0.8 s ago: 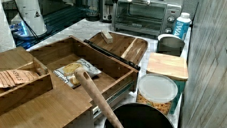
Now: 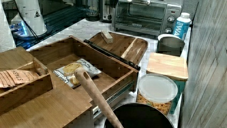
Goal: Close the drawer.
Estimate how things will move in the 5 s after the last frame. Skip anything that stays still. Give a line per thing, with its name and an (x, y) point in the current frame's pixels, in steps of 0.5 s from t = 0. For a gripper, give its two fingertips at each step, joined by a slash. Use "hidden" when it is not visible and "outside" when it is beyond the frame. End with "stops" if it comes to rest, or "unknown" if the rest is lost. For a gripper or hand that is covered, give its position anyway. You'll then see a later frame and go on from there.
wooden drawer with black handle: (82, 69) (82, 69) (82, 69) (82, 69) (82, 69) (82, 69) (82, 69) (80, 70) (77, 72) (71, 75) (55, 83)
black robot gripper: outside outside (110, 10)/(112, 11) (111, 13)/(113, 13) (116, 22)/(118, 23) (118, 34)/(121, 34) (120, 45)/(123, 46) (119, 53)/(122, 54) (117, 59)/(120, 60) (112, 64)/(115, 66) (97, 72)/(100, 73)

